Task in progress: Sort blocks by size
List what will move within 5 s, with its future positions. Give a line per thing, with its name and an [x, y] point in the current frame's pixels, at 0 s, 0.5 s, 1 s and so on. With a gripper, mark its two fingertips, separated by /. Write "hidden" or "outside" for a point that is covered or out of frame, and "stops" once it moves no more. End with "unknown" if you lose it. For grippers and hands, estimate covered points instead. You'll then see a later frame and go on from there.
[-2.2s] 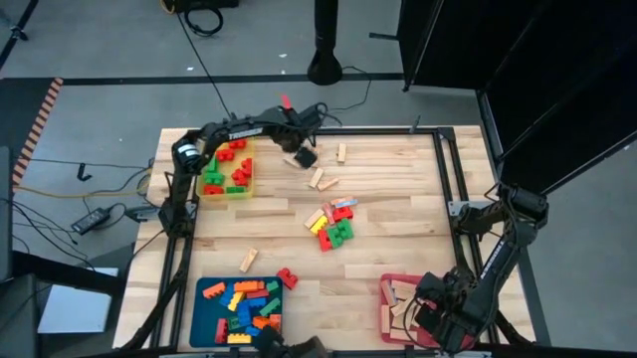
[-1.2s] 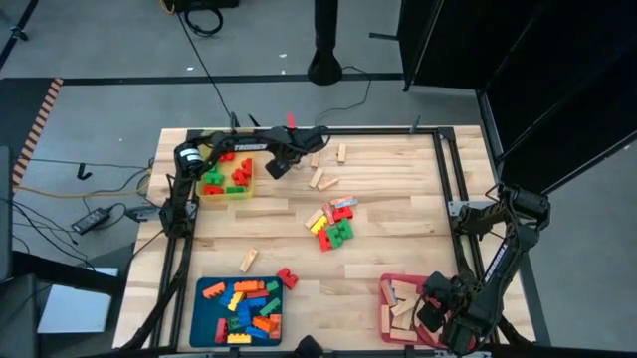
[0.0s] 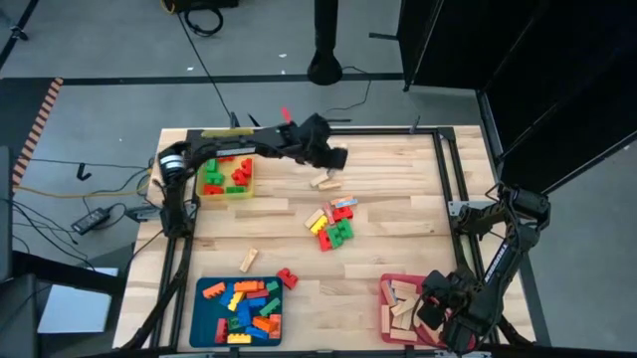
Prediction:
wooden block: hidden hidden [367, 261] [379, 266] [389, 278] [396, 285] [402, 290] stops
robot's left gripper: [337, 162]/[340, 163] [350, 228]/[349, 231] [371, 262]/[370, 265] [375, 260]/[375, 263] [406, 295]/[405, 298] [413, 280]/[409, 302] [306, 203]/[307, 223] [246, 233]/[259, 244] [242, 248]/[256, 256] [247, 255]/[260, 263] [253, 260]/[258, 263]
robot's right gripper: [429, 299]/[441, 284] [447, 309]/[459, 294] [437, 298]/[449, 283] [403, 200]/[416, 190] [426, 159]/[439, 150] [417, 173]/[428, 161] [432, 190]/[438, 177] [430, 192]/[436, 179] [429, 188]/[436, 173] stops

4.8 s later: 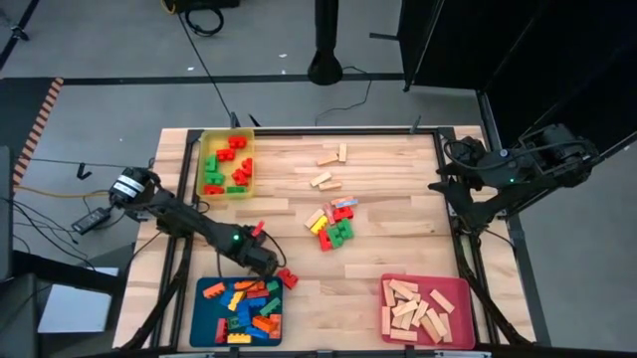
robot's left gripper: [249, 259]/[258, 264] [264, 247]/[269, 250] [345, 233]/[347, 238] [404, 274]/[402, 281] [412, 285]/[411, 298] [395, 218]/[395, 236] [327, 154]/[333, 165] [319, 149]/[325, 160] [321, 155]/[327, 165] stops

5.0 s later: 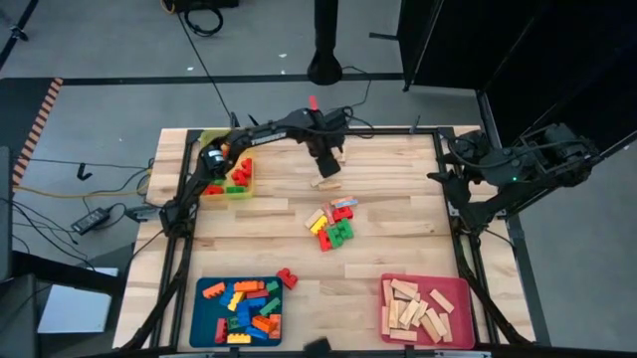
wooden block: [332, 154] [391, 241] [416, 289] [413, 316] stops
wooden block: [320, 179] [320, 179] [320, 179] [320, 179] hidden hidden hidden [328, 178] hidden [419, 276] [405, 294]
robot's left gripper: [324, 158]/[326, 162] [378, 228]/[377, 234] [410, 285]/[408, 293] [407, 255]/[403, 274] [334, 159]/[338, 171] [320, 166]/[324, 177] [323, 167]/[327, 178] [319, 178]/[320, 181] [349, 181]/[350, 183] [423, 274]/[422, 277] [419, 291]/[417, 305]

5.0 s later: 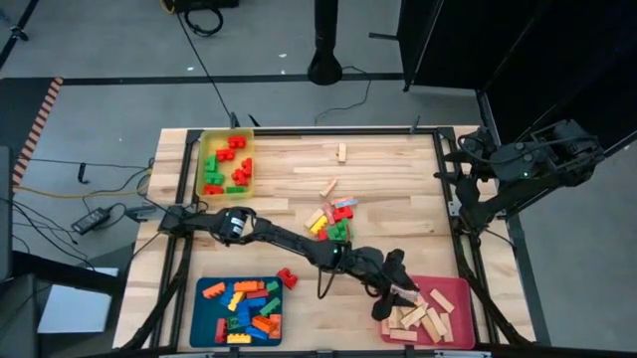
robot's left gripper: [419, 291]/[417, 305] [376, 157]/[385, 169] [338, 134]/[349, 137] [342, 138]/[353, 143] [339, 142]/[337, 155] [338, 143]/[340, 154] [341, 137]/[345, 143] [337, 143]/[338, 143] [273, 77]/[273, 77] [250, 98]/[250, 98] [253, 100]/[253, 100]
robot's right gripper: [435, 176]/[441, 160] [435, 177]/[441, 161] [435, 173]/[441, 157] [435, 170]/[442, 154] [435, 171]/[442, 154] [435, 164]/[443, 148] [435, 162]/[444, 146] [432, 136]/[447, 125] [356, 138]/[369, 132] [340, 157]/[354, 151] [334, 154]/[348, 150]

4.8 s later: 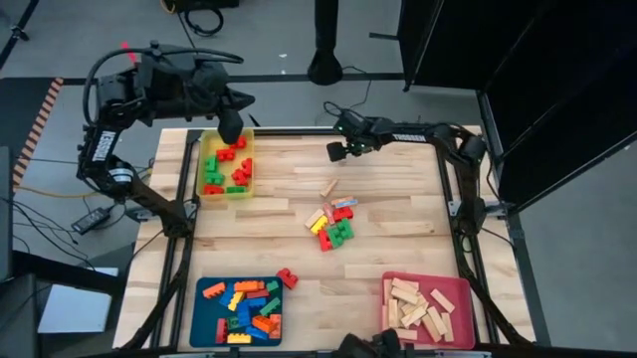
robot's left gripper: [252, 100]/[252, 100] [253, 100]/[253, 100] [253, 100]/[253, 100] [253, 101]/[253, 101] [253, 103]/[253, 103] [252, 103]/[253, 103] [252, 104]/[252, 104] [251, 106]/[251, 106] [250, 108]/[250, 108] [247, 113]/[247, 113] [247, 113]/[247, 113]
robot's right gripper: [338, 156]/[353, 152] [338, 160]/[350, 156] [343, 160]/[343, 160] [334, 153]/[339, 149] [334, 164]/[349, 154] [338, 168]/[348, 161] [344, 166]/[345, 165] [352, 176]/[354, 175] [348, 167]/[354, 155] [355, 176]/[352, 158] [354, 175]/[349, 160]

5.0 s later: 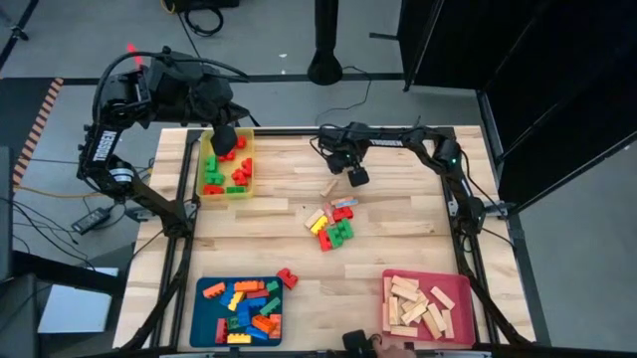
robot's right gripper: [354, 175]/[349, 160] [353, 181]/[352, 174] [354, 182]/[354, 175] [388, 222]/[389, 214] [433, 301]/[435, 290] [429, 315]/[433, 292] [345, 258]/[359, 245] [336, 231]/[352, 222] [341, 236]/[355, 228] [347, 235]/[354, 231] [333, 225]/[340, 221]

